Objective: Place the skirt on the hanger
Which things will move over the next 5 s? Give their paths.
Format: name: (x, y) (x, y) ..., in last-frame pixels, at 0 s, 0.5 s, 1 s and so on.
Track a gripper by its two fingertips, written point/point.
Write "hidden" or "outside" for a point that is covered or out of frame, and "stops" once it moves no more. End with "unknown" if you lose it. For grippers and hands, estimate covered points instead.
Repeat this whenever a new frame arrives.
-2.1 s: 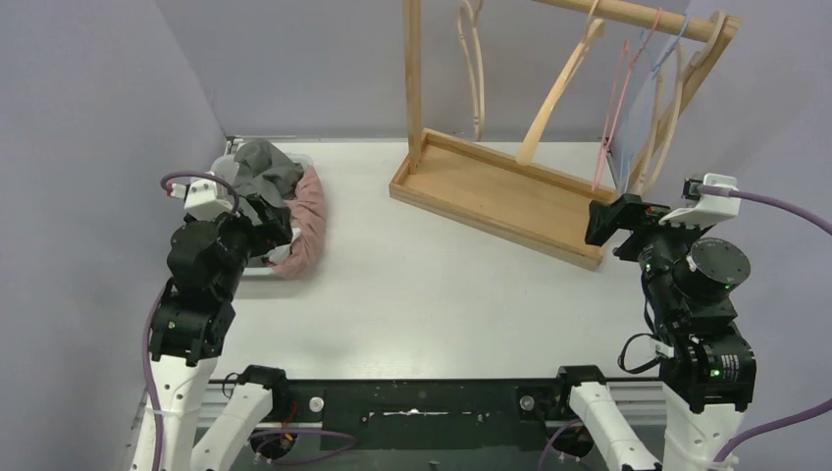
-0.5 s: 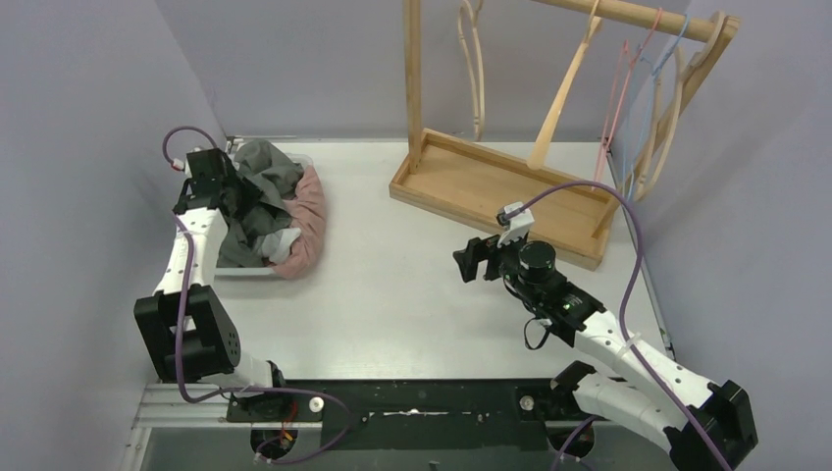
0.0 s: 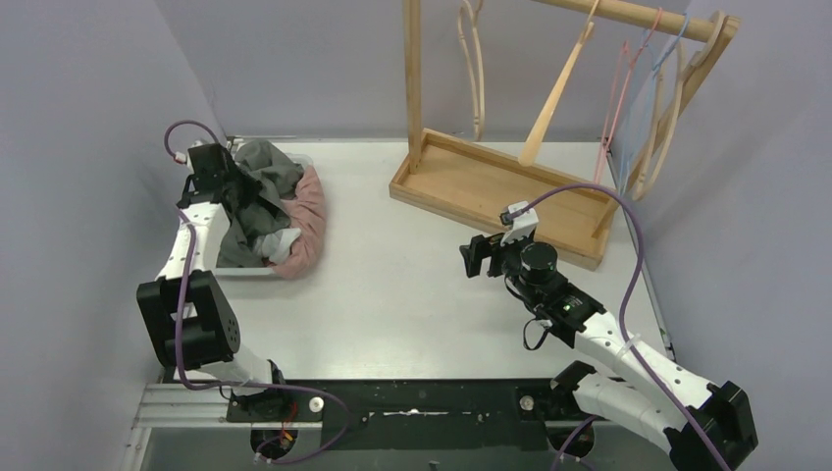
grey pleated skirt: (257, 198) (230, 166) (295, 207) (361, 249) (406, 278) (406, 278) (406, 278) (405, 280) (402, 283) (399, 276) (394, 263)
robot's left gripper: (259, 188)/(260, 186) (214, 89)/(214, 89) (238, 21)/(238, 21) (392, 165)/(392, 165) (392, 240)/(409, 235) (333, 229)/(353, 219) (337, 270)/(356, 257) (331, 267)/(351, 252) (337, 281)/(346, 275) (337, 286)/(340, 283) (338, 288)/(338, 288)
robot's right gripper: (464, 247)/(496, 236) (464, 241)/(497, 231) (468, 221)/(505, 218) (481, 232)/(517, 239) (482, 253)/(518, 262) (441, 235)/(479, 234) (395, 228)/(431, 217) (387, 239)/(419, 222) (390, 234)/(421, 217) (411, 216)/(440, 206) (429, 204)/(433, 204)

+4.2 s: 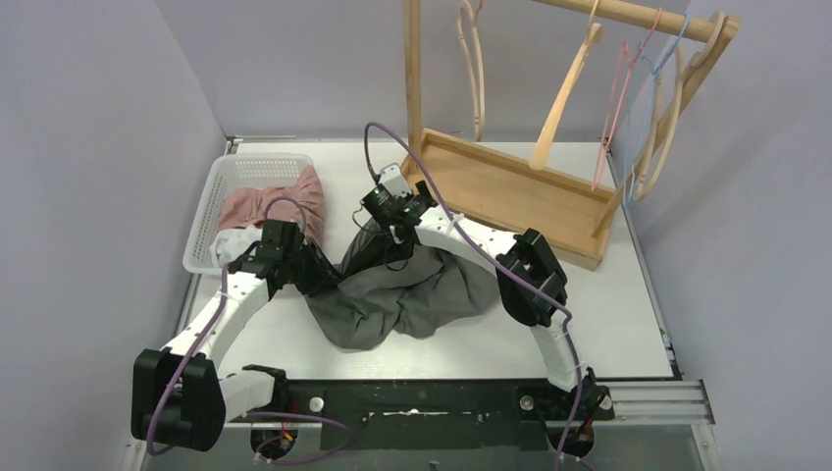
grey pleated skirt: (402, 284) (397, 271) (392, 258) (387, 245) (398, 267) (409, 289) (415, 301) stops
wooden hanger: (473, 62) (473, 62) (473, 62) (473, 62) (473, 62) (473, 62) (473, 62) (473, 62) (473, 62) (480, 56) (491, 45)
robot's left gripper: (337, 285)/(342, 281) (337, 287)/(340, 286) (334, 278)/(334, 278) (304, 198)/(304, 198) (316, 179)/(316, 179) (347, 272)/(347, 272) (332, 261)/(344, 254) (315, 219)/(332, 212) (318, 209)/(335, 202) stops
robot's right gripper: (406, 226)/(433, 214) (415, 209)/(446, 201) (431, 207)/(431, 207) (465, 190)/(465, 190) (507, 185)/(507, 185) (494, 267)/(497, 268) (460, 232)/(491, 226) (502, 91)/(547, 105) (478, 81)/(522, 90) (488, 100)/(502, 101) (489, 94)/(490, 94)

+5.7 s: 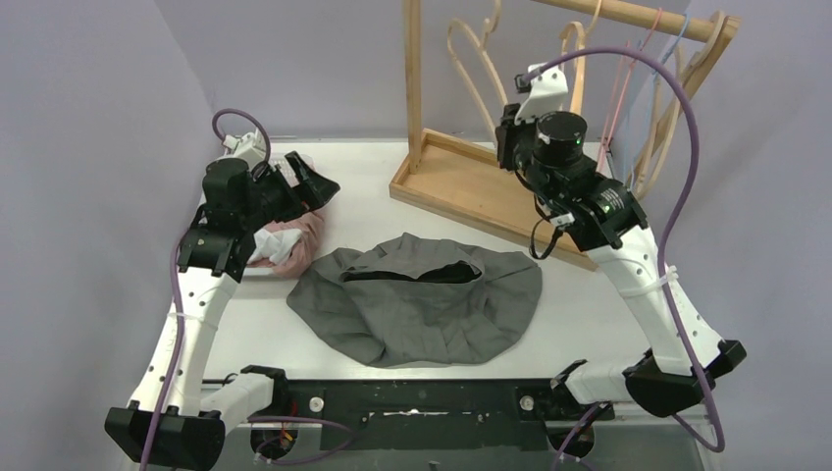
wooden hanger: (484, 82) (421, 152) (374, 213) (378, 233) (386, 236) (393, 238) (401, 245) (403, 249) (420, 252) (456, 260) (465, 266)
robot's left gripper: (308, 196)/(336, 186) (316, 166)/(336, 173) (326, 194)/(343, 215) (337, 225)/(339, 229) (352, 239)/(352, 240) (365, 241)/(365, 242) (366, 246)/(366, 247) (367, 250)/(367, 251) (364, 240)/(367, 250) (324, 227)/(344, 231) (331, 278)/(339, 272)
robot's right gripper: (500, 129)/(502, 129) (461, 206)/(462, 205) (443, 234)/(444, 233) (448, 256)/(448, 254) (457, 268)/(468, 235) (412, 235)/(428, 195) (397, 237)/(400, 211) (393, 250)/(392, 231) (393, 245)/(393, 243) (444, 248)/(445, 246) (445, 255)/(445, 253)

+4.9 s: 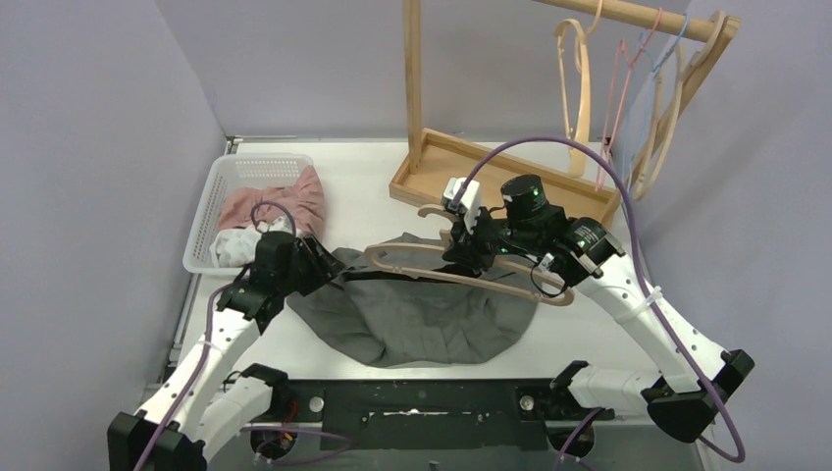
grey pleated skirt: (415, 301) (415, 301) (409, 296) (401, 292) (399, 291) (399, 288) (396, 282) (381, 264) (371, 273) (363, 288) (354, 289)
wooden hanger: (465, 267) (464, 264) (460, 256) (454, 247) (450, 245) (443, 250) (436, 254) (442, 242) (441, 246) (435, 250) (399, 215)
robot's left gripper: (329, 274)/(342, 267) (342, 275)/(344, 273) (345, 250)/(345, 250) (344, 235)/(344, 235) (344, 230)/(344, 230) (387, 233)/(387, 233) (393, 221)/(408, 236) (380, 187)/(392, 217) (394, 229)/(396, 245) (397, 255)/(397, 256) (366, 226)/(367, 227)
robot's right gripper: (445, 255)/(445, 253) (442, 252)/(443, 250) (440, 250)/(440, 249) (437, 237)/(437, 236) (436, 239)/(436, 238) (425, 243)/(425, 242) (426, 247)/(426, 246) (428, 229)/(429, 228) (423, 243)/(423, 241) (422, 259)/(425, 237) (446, 250)/(466, 221)

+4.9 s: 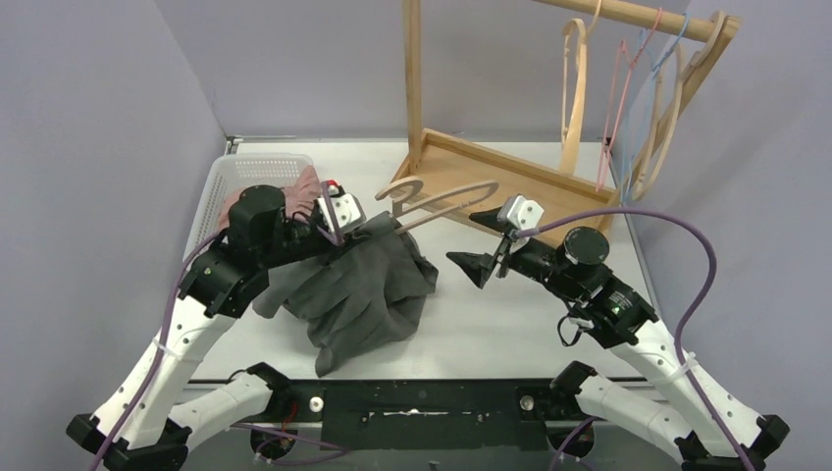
grey pleated skirt: (355, 289) (347, 288) (347, 288) (347, 288) (348, 297) (353, 305) (361, 306) (364, 308) (370, 296) (386, 294) (399, 297)
wooden hanger: (400, 216) (394, 208) (394, 208) (394, 208) (389, 225) (386, 244) (389, 254) (386, 251) (387, 244) (403, 250) (413, 259)
robot's left gripper: (370, 230)/(370, 231) (359, 226)/(359, 228) (359, 227)/(360, 229) (360, 228)/(360, 229) (354, 231)/(354, 232) (354, 265)/(354, 266) (359, 273)/(359, 274) (354, 268)/(354, 269) (358, 258)/(358, 260) (373, 247)/(373, 249) (382, 280)/(383, 281)
robot's right gripper: (448, 250)/(467, 218) (440, 244)/(464, 239) (434, 249)/(451, 246) (426, 256)/(441, 253) (436, 253)/(436, 253) (483, 228)/(483, 228) (498, 221)/(498, 221) (501, 223)/(501, 223) (476, 222)/(476, 222) (451, 217)/(451, 217) (442, 253)/(454, 237)

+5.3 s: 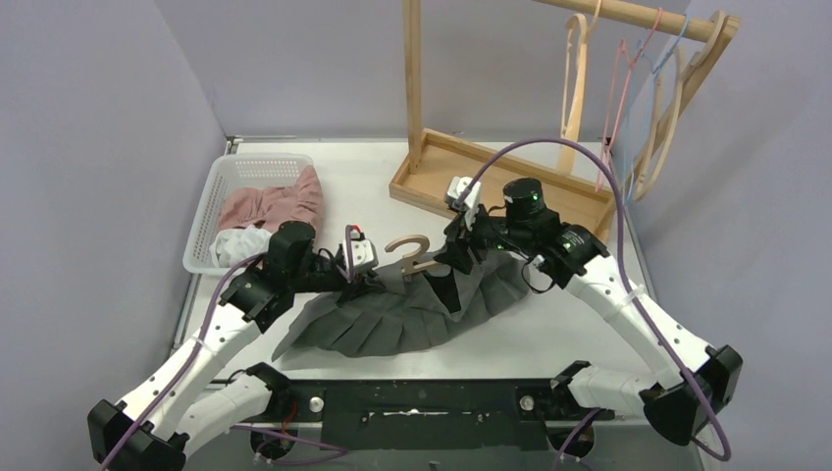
grey pleated skirt: (404, 304) (400, 307) (401, 301) (410, 292) (420, 279) (427, 266) (434, 253) (438, 252) (452, 256) (461, 262) (459, 264)
wooden hanger: (413, 269) (413, 272) (414, 265) (422, 257) (426, 242) (425, 226) (424, 211) (439, 210) (444, 210) (444, 214) (446, 217)
robot's left gripper: (383, 283)/(383, 284) (379, 284)/(379, 285) (367, 274)/(367, 275) (347, 262)/(350, 270) (315, 184)/(337, 210) (359, 169)/(375, 194) (369, 185)/(369, 185) (352, 152)/(352, 152) (372, 177)/(378, 187) (326, 186)/(345, 200) (338, 191)/(342, 194)
robot's right gripper: (435, 255)/(443, 235) (430, 276)/(429, 261) (424, 266)/(424, 265) (445, 262)/(445, 260) (460, 236)/(461, 234) (441, 217)/(441, 215) (449, 224)/(449, 222) (466, 222)/(466, 221) (469, 225)/(470, 224) (475, 227)/(475, 226) (473, 233)/(474, 231)

